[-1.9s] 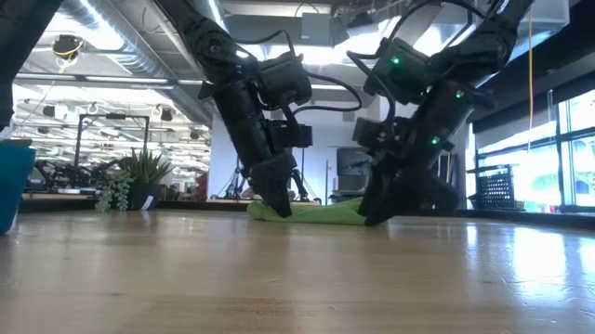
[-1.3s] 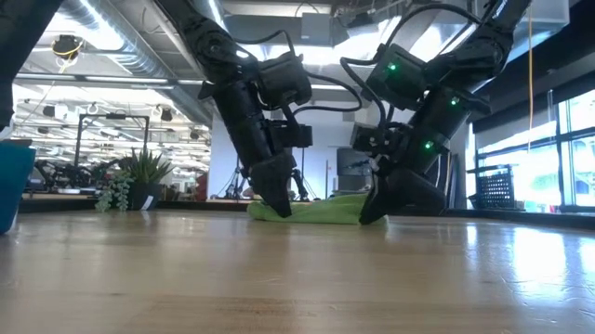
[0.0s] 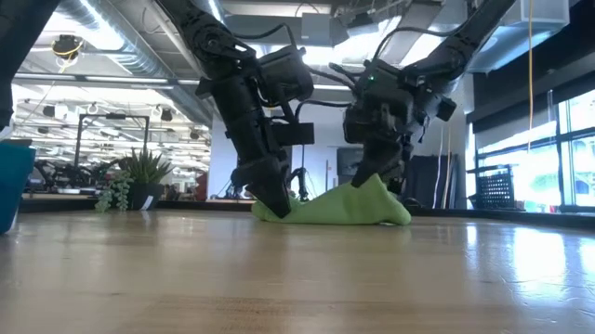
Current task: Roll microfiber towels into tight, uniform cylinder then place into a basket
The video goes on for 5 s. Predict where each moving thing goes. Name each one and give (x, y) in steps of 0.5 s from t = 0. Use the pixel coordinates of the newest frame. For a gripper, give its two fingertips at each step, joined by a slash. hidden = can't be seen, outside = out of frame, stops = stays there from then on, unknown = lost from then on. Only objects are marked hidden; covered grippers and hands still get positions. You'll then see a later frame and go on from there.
green microfiber towel: (337, 205) (327, 206) (321, 204) (317, 202) (313, 203) (310, 205) (302, 208) (292, 212) (290, 212) stops
robot's left gripper: (281, 223)/(280, 227) (283, 222)/(281, 227) (284, 221)/(282, 226) (274, 229)/(271, 232) (271, 232)/(270, 234) (269, 236)/(268, 236) (268, 237)/(268, 237) (265, 238)/(265, 238) (270, 232)/(267, 236) (262, 192)/(260, 194) (258, 197)/(256, 199)
robot's right gripper: (354, 186)/(354, 186) (364, 191)/(364, 191) (354, 188)/(354, 188) (348, 177)/(348, 177) (347, 183)/(347, 183) (345, 182)/(345, 183) (345, 194)/(345, 194) (328, 209)/(328, 210) (331, 214)/(331, 214) (334, 219)/(334, 219) (334, 219)/(334, 219)

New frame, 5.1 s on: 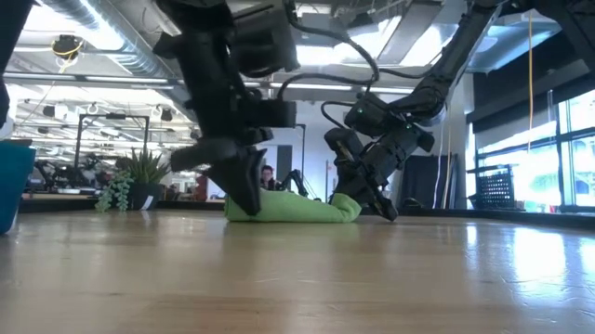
green microfiber towel: (290, 207) (290, 204) (289, 204) (289, 205) (290, 204) (292, 203) (295, 206) (298, 208) (300, 206) stops
robot's left gripper: (253, 208)/(251, 211) (261, 195)/(261, 197) (267, 182)/(267, 182) (275, 174)/(275, 174) (273, 193)/(273, 193) (271, 191)/(271, 191) (270, 196)/(270, 197) (267, 216)/(267, 216) (266, 219)/(266, 219) stops
robot's right gripper: (334, 219)/(334, 219) (334, 219)/(334, 219) (334, 219)/(334, 220) (334, 219)/(334, 220) (334, 219)/(334, 219) (334, 219)/(334, 220) (334, 219)/(334, 220) (333, 219)/(334, 219) (327, 207)/(331, 214) (330, 164)/(332, 173) (330, 164)/(329, 169)

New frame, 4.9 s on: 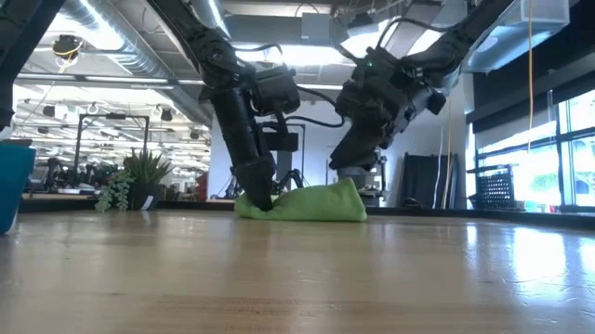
robot's right gripper: (333, 156)/(331, 164) (325, 190)/(324, 192) (329, 214)/(329, 213) (331, 216)/(330, 215) (321, 209)/(321, 209) stops

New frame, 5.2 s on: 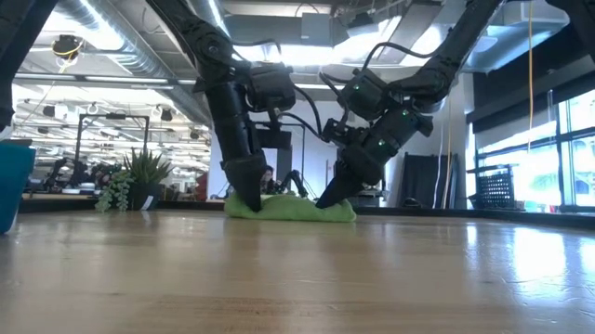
robot's left gripper: (258, 208)/(259, 210) (258, 203)/(260, 209) (259, 202)/(263, 209) (261, 201)/(265, 208) (261, 201)/(265, 208) (261, 201)/(265, 208) (262, 201)/(265, 208) (262, 201)/(265, 208) (263, 199)/(263, 208) (282, 168)/(278, 179) (298, 186)/(292, 195)

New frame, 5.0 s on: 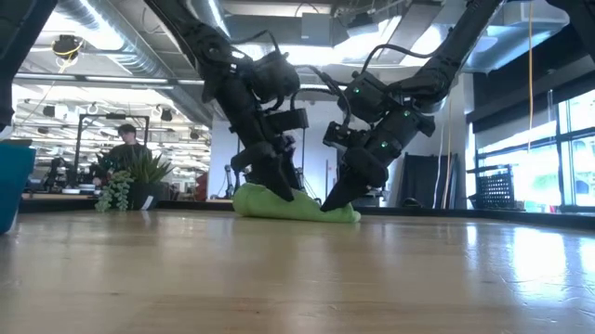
green microfiber towel: (292, 204) (292, 204) (292, 205) (292, 205) (292, 205) (280, 204) (271, 182) (241, 127) (143, 91) (37, 59) hidden
robot's left gripper: (298, 186)/(292, 195) (294, 212)/(288, 221) (292, 215)/(286, 223) (285, 221)/(284, 222) (283, 222)/(283, 223) (280, 219)/(280, 220) (267, 180)/(267, 180) (247, 124)/(247, 124) (163, 83)/(162, 83) (23, 38)/(22, 38) outside
robot's right gripper: (324, 211)/(324, 210) (324, 211)/(324, 211) (324, 211)/(324, 211) (319, 207)/(319, 206) (312, 202)/(311, 201) (328, 179)/(327, 179) (361, 133)/(358, 139) (367, 120)/(361, 126) (367, 119)/(361, 125) (367, 111)/(358, 118) (351, 91)/(343, 100)

